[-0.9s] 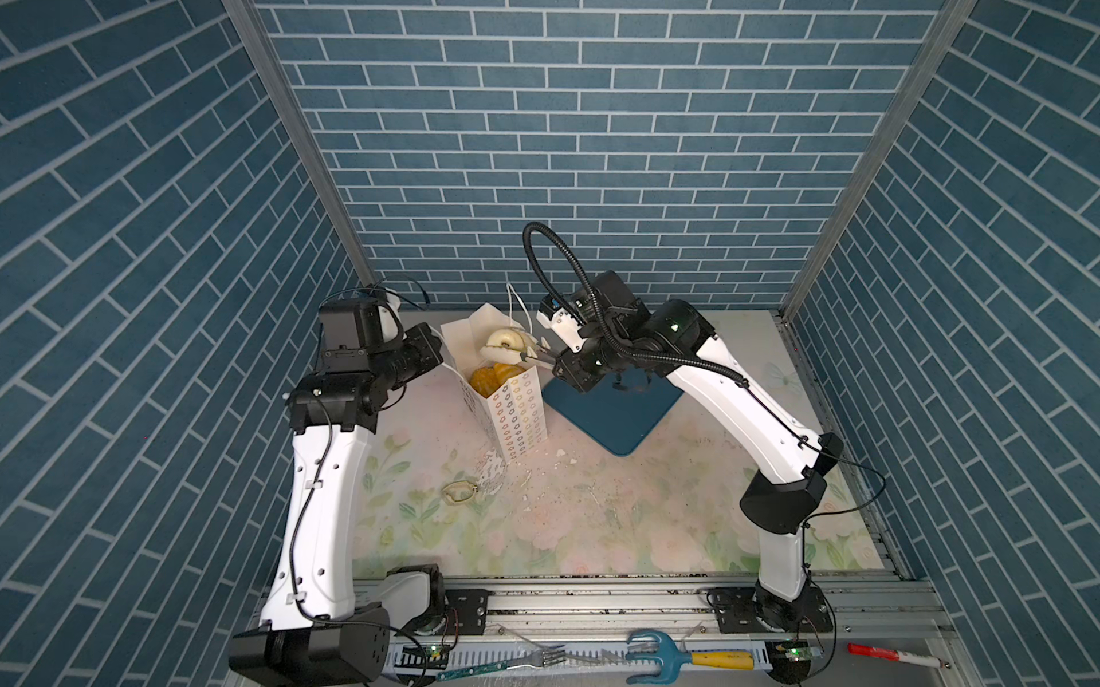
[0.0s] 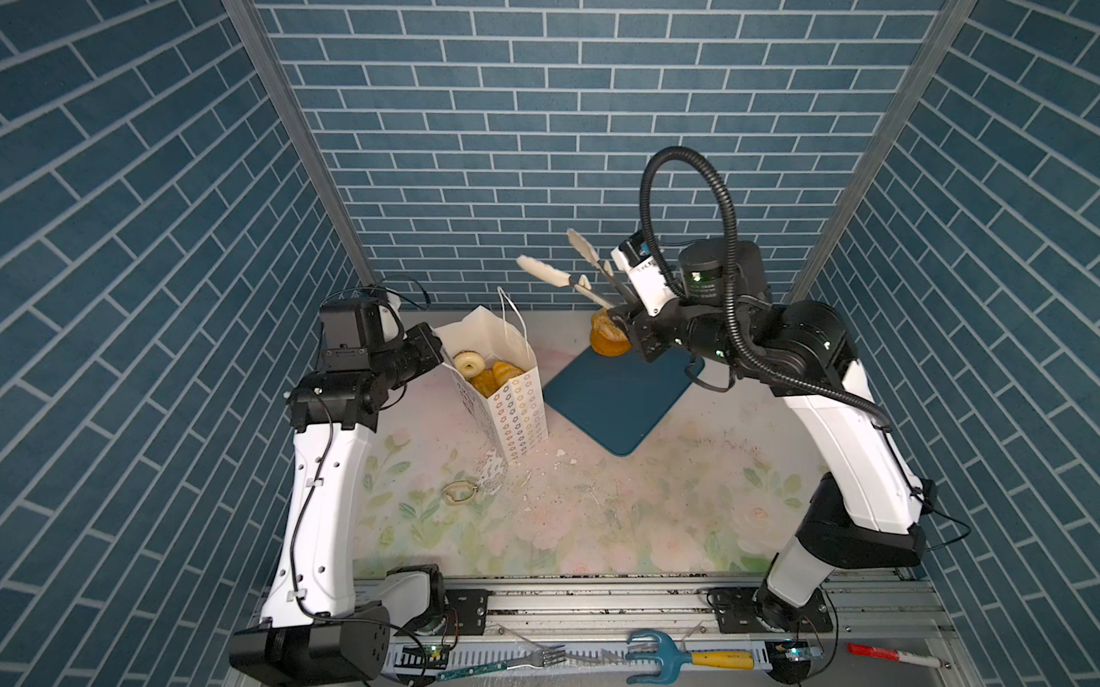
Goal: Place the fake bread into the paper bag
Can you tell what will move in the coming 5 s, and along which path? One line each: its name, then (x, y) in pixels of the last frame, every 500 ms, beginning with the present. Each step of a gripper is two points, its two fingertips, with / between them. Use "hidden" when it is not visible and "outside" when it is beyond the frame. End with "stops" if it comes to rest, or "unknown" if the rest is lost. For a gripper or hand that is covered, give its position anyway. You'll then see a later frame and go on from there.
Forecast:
large orange bread loaf: (612, 331) (612, 331) (612, 331) (612, 331) (612, 331) (621, 304) (548, 279) (499, 300) (483, 329) (479, 329) (473, 318)
robot's right gripper: (610, 313)/(629, 299) (681, 303)/(700, 301) (657, 323)/(673, 324) (646, 341)/(660, 342) (644, 349)/(654, 351) (666, 326)/(675, 327) (636, 305)/(646, 301) (578, 330)/(587, 321) (566, 346)/(574, 337) (557, 355)/(565, 345) (567, 333)/(575, 324)

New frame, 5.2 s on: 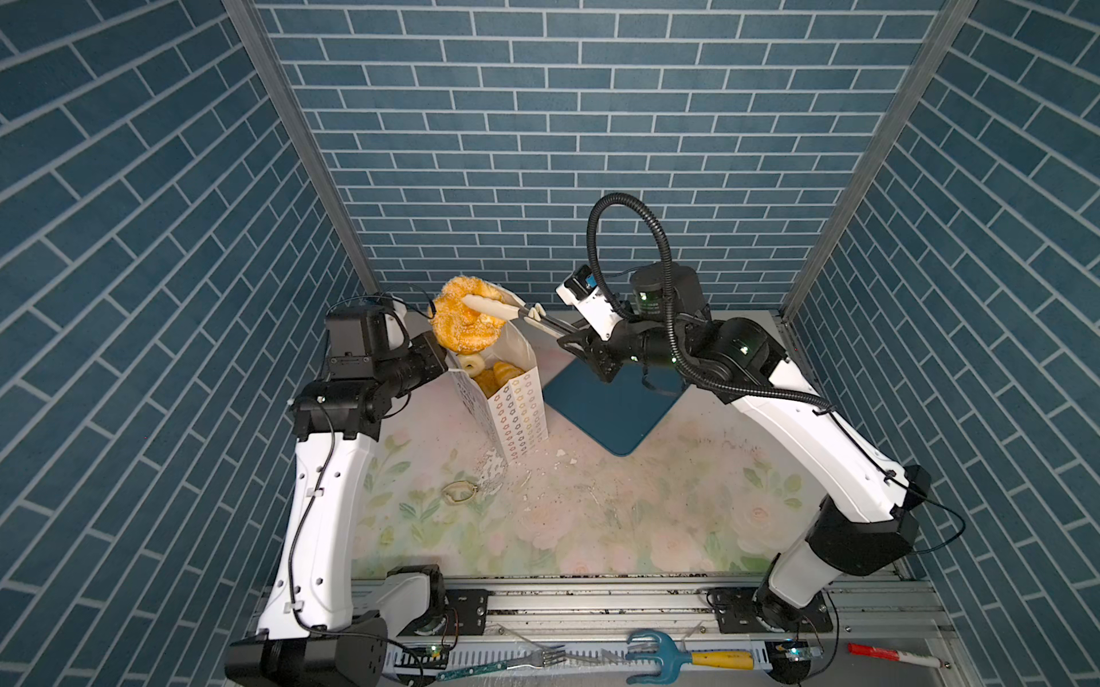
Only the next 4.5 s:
large orange bread loaf: (469, 314) (497, 323) (483, 364) stops
robot's left gripper: (445, 350)/(445, 350) (445, 351)/(445, 351) (445, 351)/(445, 351) (445, 348)/(447, 347) (376, 332)/(409, 319) (351, 377)/(385, 361) (366, 393)/(398, 378) (376, 404)/(406, 390) (415, 426)/(445, 421) (434, 412)/(463, 411)
robot's right gripper: (561, 340)/(569, 331) (573, 347)/(581, 340) (561, 353)/(575, 339) (573, 313)/(586, 301) (682, 311)/(699, 307) (750, 398)/(768, 401) (739, 417)/(762, 421) (734, 410)/(776, 416) (736, 419)/(778, 426) (733, 404)/(775, 411)

